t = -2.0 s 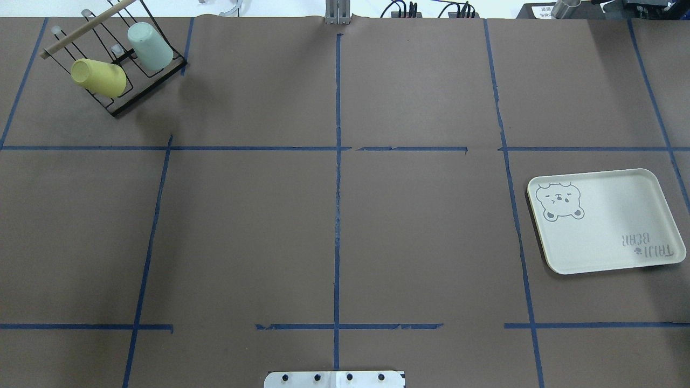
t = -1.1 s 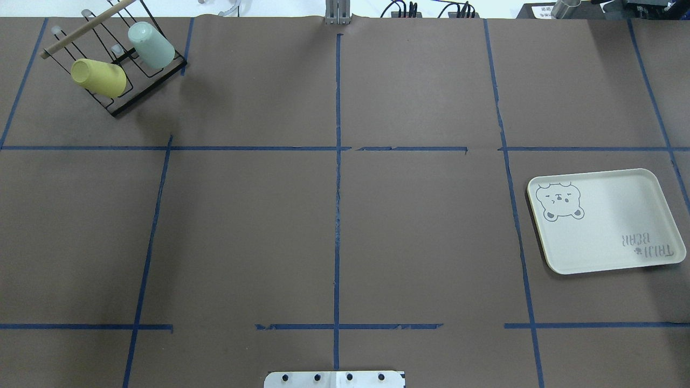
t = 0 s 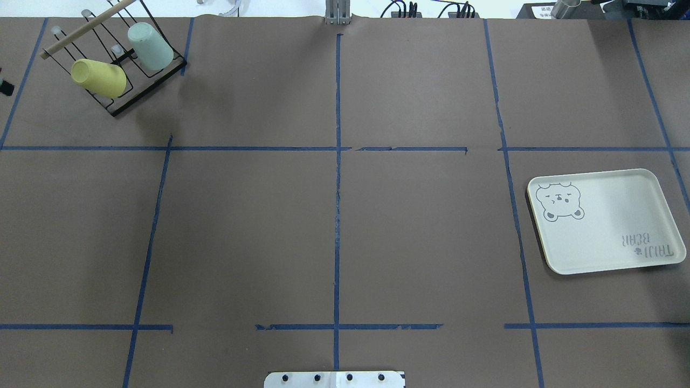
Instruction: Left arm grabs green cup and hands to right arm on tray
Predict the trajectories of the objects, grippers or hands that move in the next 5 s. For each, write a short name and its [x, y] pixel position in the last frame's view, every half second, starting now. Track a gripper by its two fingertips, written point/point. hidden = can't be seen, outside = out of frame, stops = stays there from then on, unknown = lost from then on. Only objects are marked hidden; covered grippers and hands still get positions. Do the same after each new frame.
pale green cup: [150, 45] [150, 45] [150, 45] [151, 45] [149, 42] [141, 31] [134, 24] [190, 66] [286, 129] [333, 158] [337, 177]
robot's left gripper: outside/[14, 89] [57, 40]/[101, 39] [105, 29]/[146, 27] [120, 31]/[160, 30] [128, 39]/[166, 37] [120, 23]/[148, 22] [97, 3]/[130, 1] [170, 64]/[202, 55] [273, 141]/[302, 122] [334, 154]/[357, 128] [334, 163]/[347, 133]
robot's right gripper: outside outside outside outside outside outside outside [649, 197]/[678, 189] [551, 180]/[578, 179] [452, 174]/[477, 186] [419, 184]/[431, 210]

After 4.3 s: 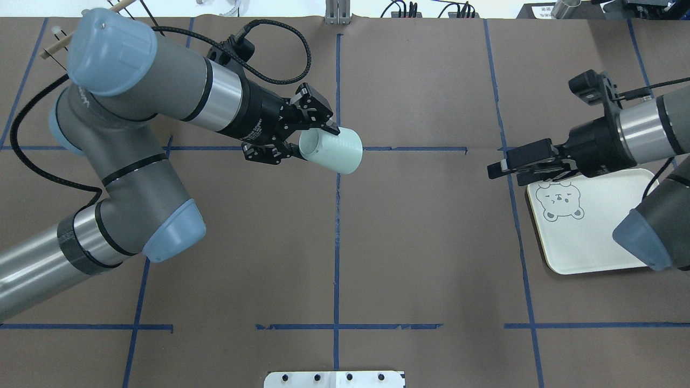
pale green cup: [331, 150] [336, 169] [340, 188] [344, 205] [346, 209] [347, 213] [344, 222] [342, 222] [412, 200] [494, 174] [562, 163]
robot's left gripper: [312, 154]/[338, 131] [341, 153]/[358, 124] [332, 185]/[339, 154] [334, 220]/[337, 187] [337, 225]/[338, 192] [340, 227]/[340, 194] [338, 228]/[339, 194] [320, 228]/[318, 182] [280, 169]/[275, 123] [245, 146]/[260, 112] [214, 132]/[237, 103]
robot's right gripper: [486, 173]/[513, 180] [428, 181]/[446, 201] [404, 180]/[412, 209] [387, 172]/[393, 204] [369, 186]/[376, 216] [349, 195]/[357, 223] [343, 211]/[345, 216] [345, 212]/[345, 214] [385, 212]/[386, 214] [480, 171]/[481, 173] [559, 152]/[560, 153]

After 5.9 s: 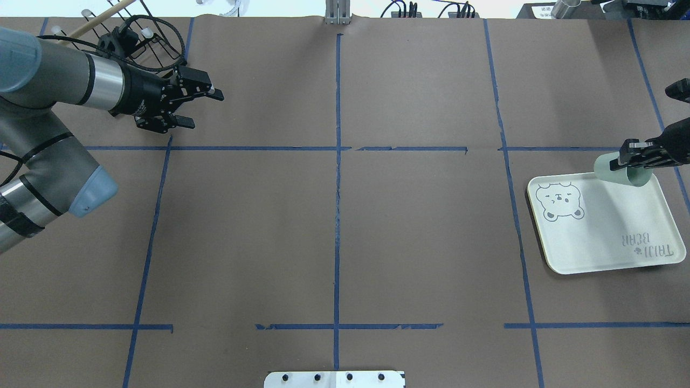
pale green cup: [622, 169] [626, 187] [630, 205] [626, 210] [617, 210] stops
robot's left gripper: [195, 123]/[222, 98] [176, 117]/[205, 95] [162, 120]/[191, 98] [159, 123]/[188, 101] [159, 123]/[188, 101] [140, 132]/[170, 112] [22, 160]/[58, 158] outside outside outside outside
robot's right gripper: [610, 167]/[612, 167] [618, 190]/[620, 190] [613, 211]/[615, 211] [610, 214]/[612, 213] [601, 213]/[612, 211] [623, 186]/[664, 181] outside outside outside outside outside

